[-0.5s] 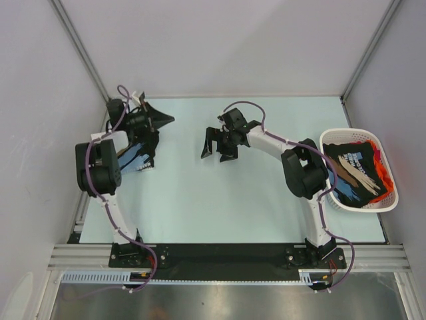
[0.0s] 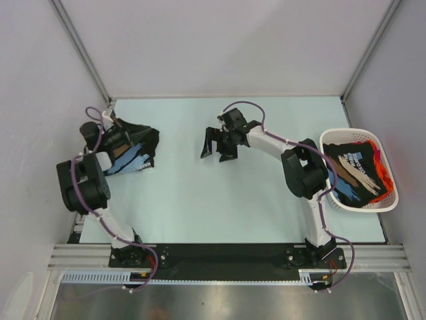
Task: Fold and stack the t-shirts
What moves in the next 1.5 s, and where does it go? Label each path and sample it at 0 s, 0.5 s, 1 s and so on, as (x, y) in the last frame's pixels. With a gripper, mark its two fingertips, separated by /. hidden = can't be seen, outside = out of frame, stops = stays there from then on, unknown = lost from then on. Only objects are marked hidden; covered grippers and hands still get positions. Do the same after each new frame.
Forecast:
robot's left gripper: (150, 127)/(150, 127) (150, 155)/(150, 155) (150, 157)/(150, 157) (143, 141)/(143, 141)

